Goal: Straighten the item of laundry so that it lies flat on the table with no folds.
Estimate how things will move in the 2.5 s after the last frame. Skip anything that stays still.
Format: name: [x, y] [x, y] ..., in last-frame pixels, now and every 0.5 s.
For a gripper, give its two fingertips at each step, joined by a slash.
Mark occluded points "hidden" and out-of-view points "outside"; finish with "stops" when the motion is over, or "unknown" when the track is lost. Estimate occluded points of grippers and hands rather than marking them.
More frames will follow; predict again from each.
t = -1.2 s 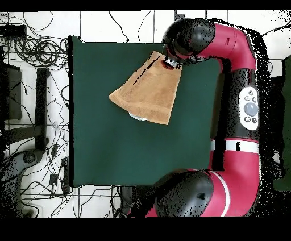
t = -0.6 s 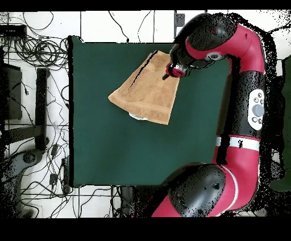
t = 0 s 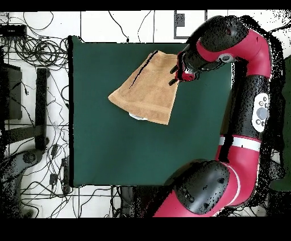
gripper: [174, 83]/[175, 75] [173, 81]/[174, 73] [173, 81]/[174, 72] [171, 72]/[173, 63] [171, 51]/[174, 41] [169, 42]/[173, 32]

